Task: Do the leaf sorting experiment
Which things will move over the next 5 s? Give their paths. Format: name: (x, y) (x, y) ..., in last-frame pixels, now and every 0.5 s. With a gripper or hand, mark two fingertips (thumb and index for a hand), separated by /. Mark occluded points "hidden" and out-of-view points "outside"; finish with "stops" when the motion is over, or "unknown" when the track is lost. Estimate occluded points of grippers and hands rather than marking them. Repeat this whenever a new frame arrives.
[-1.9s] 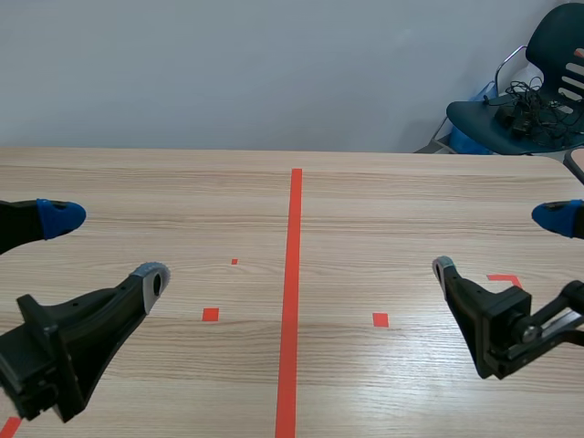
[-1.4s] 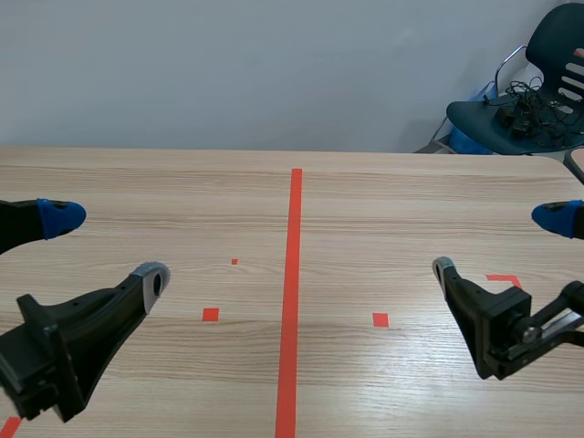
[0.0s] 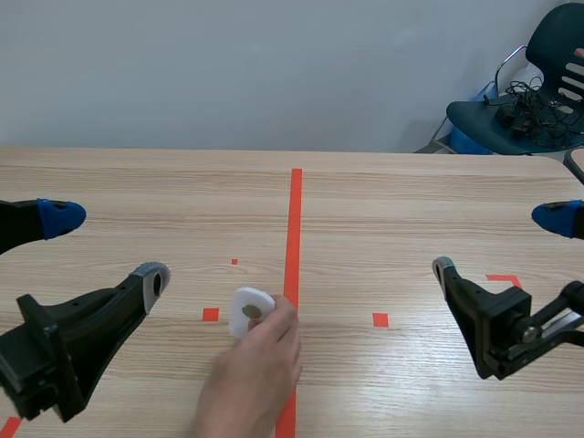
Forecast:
white card with small round leaf: (252, 315) (272, 326) (276, 328) (276, 328) (276, 329) (328, 315) (457, 280) (562, 256) (564, 275) (566, 287) (566, 287)
human hand: (252, 324)/(278, 297) (236, 419)/(278, 390) outside outside outside outside outside outside outside outside outside
robot's right gripper: (452, 255)/(548, 211) (452, 255)/(548, 211) (452, 264)/(547, 221) (357, 317)/(426, 261) (241, 350)/(301, 299) (276, 315)/(280, 312) (454, 204)/(459, 202) (580, 268)/outside outside (567, 179)/outside (461, 225)/(511, 194)

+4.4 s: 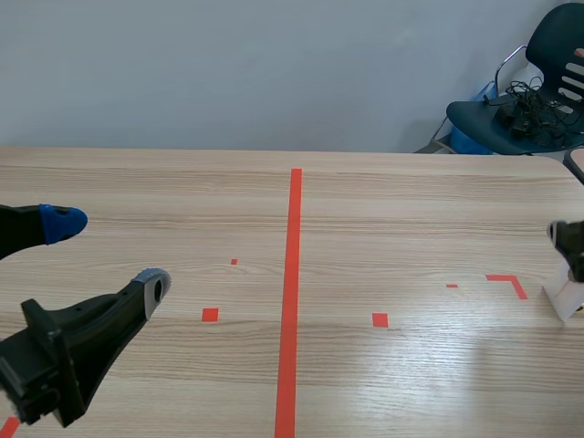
large white card with branched leaf: hidden hidden (172, 397) (227, 330) (264, 284) (264, 285) (263, 288) (240, 286) (128, 262) (16, 238) (13, 246)
human hand: outside outside (160, 407)/(239, 393) (214, 307)/(285, 316) outside outside outside outside outside outside outside
robot's left gripper: (84, 224)/(157, 272) (84, 224)/(157, 272) (84, 224)/(157, 272) (84, 224)/(157, 272) (85, 231)/(158, 280) (148, 284)/(203, 336) (246, 266)/(290, 301) (276, 274)/(276, 275) (95, 171)/(96, 171) (8, 222)/(8, 222) outside/(12, 214)
robot's right gripper: (563, 221)/outside (481, 195)/(533, 165) (466, 218)/(550, 191) (466, 220)/(549, 192) (466, 220)/(549, 192) (466, 220)/(549, 192) (469, 223)/(555, 191) (468, 223)/(554, 194) (468, 221)/(554, 193) (463, 219)/(550, 196) (463, 218)/(551, 195)

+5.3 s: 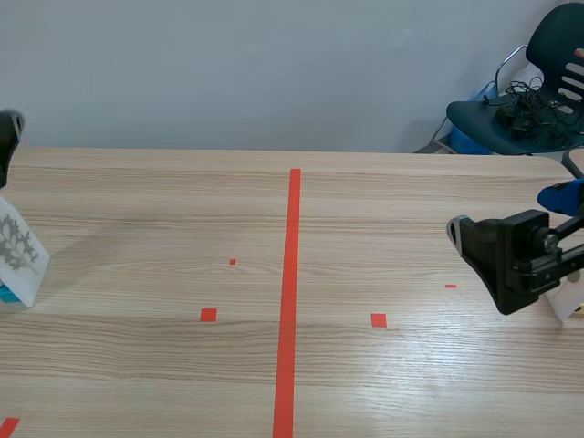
white card with maple leaf: hidden (273, 338) (311, 329) (311, 329) (311, 329) (337, 319) (464, 265) (558, 260) (576, 304) (578, 321) (578, 321)
human hand: outside (241, 344)/(313, 333) (276, 337)/(357, 340) outside outside outside outside outside outside outside (206, 317)/(258, 299)
robot's left gripper: outside/(6, 111) (77, 137)/(145, 180) (86, 170)/(150, 211) stops
robot's right gripper: (463, 218)/(551, 195) (466, 217)/(554, 195) (466, 216)/(554, 194) (454, 232)/(537, 198) (352, 337)/(406, 279) (306, 333)/(330, 310) (388, 230)/(392, 227) outside outside outside outside

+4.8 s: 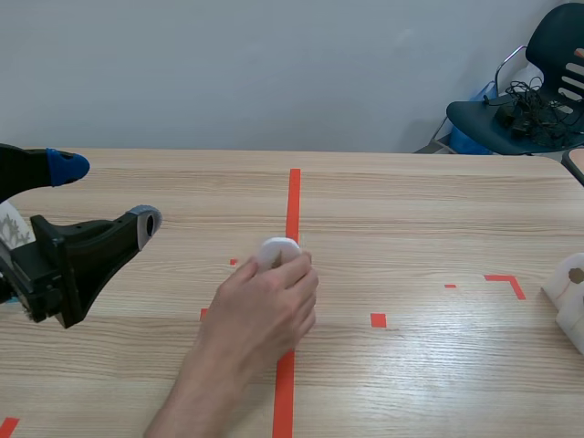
narrow white card with fern leaf: (279, 272) (281, 274) (281, 274) (281, 274) (257, 250) (217, 211) (130, 201) (33, 239) (1, 262) (4, 265) (5, 267)
human hand: (255, 260)/(307, 255) (134, 403)/(186, 364) outside outside outside outside outside outside outside outside (238, 297)/(303, 294)
robot's left gripper: (86, 170)/(150, 211) (86, 170)/(150, 210) (98, 182)/(161, 226) (200, 247)/(246, 294) (267, 254)/(291, 275) (281, 264)/(281, 265) (129, 180)/(130, 181) (22, 223)/(23, 222) outside outside/(0, 216) (41, 98)/(105, 147)
robot's right gripper: outside outside (532, 219)/outside stops

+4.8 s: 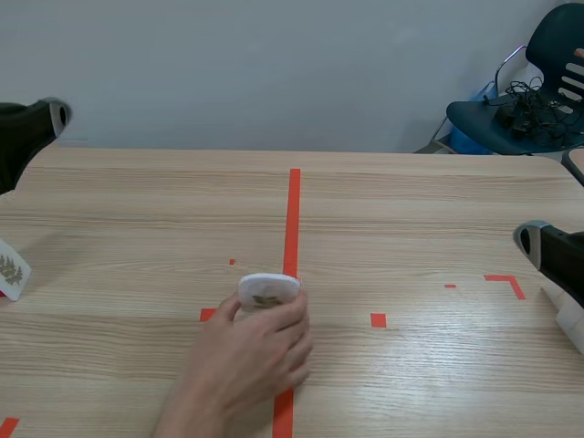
white card with leafy sprig: (268, 298) (273, 296) (278, 293) (281, 282) (281, 261) (281, 239) (241, 235) (142, 257) (43, 279) (3, 287) (3, 287)
human hand: (238, 297)/(303, 294) outside outside outside outside outside outside outside outside outside (245, 337)/(333, 326)
robot's left gripper: outside/(56, 109) (68, 172)/(127, 213) (68, 182)/(128, 226) (150, 274)/(197, 323) (255, 265)/(295, 319) (274, 295)/(275, 296) (183, 183)/(184, 184) (13, 264)/(14, 264) outside outside/(32, 175) (87, 190)/(137, 237)

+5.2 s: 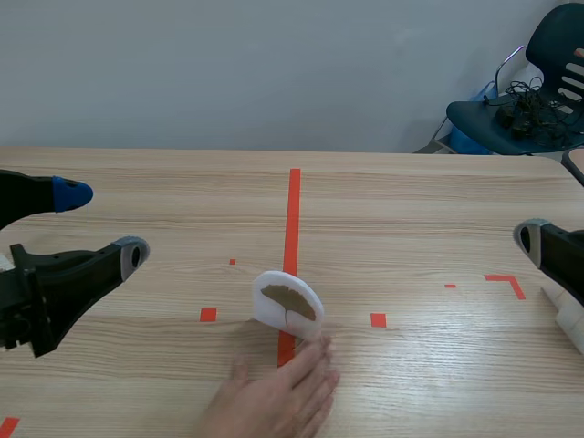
white card with ginkgo leaf: (287, 307) (287, 307) (287, 307) (290, 300) (395, 305) (499, 310) (562, 313) hidden hidden (568, 324) (568, 324)
white card with dense curved fern: hidden hidden hidden hidden hidden hidden (145, 413) (195, 365) (245, 318) (276, 289) (276, 289)
human hand: (239, 361)/(326, 339) outside outside outside outside outside (100, 436)/(169, 422) outside outside outside outside
robot's left gripper: (90, 198)/(140, 243) (90, 196)/(140, 241) (89, 197)/(140, 240) (86, 194)/(138, 236) (86, 194)/(138, 236) (85, 191)/(138, 233) (84, 193)/(136, 234) (84, 193)/(136, 233) (84, 193)/(136, 233) (84, 195)/(136, 236) (127, 242)/(178, 295)
robot's right gripper: (532, 220)/outside (393, 297)/(456, 245) (269, 338)/(327, 294) (301, 304)/(305, 301) (447, 248)/(452, 246) (526, 307)/(532, 307) outside (555, 253)/outside (507, 209)/outside (488, 228)/(573, 184) (486, 230)/(570, 186)

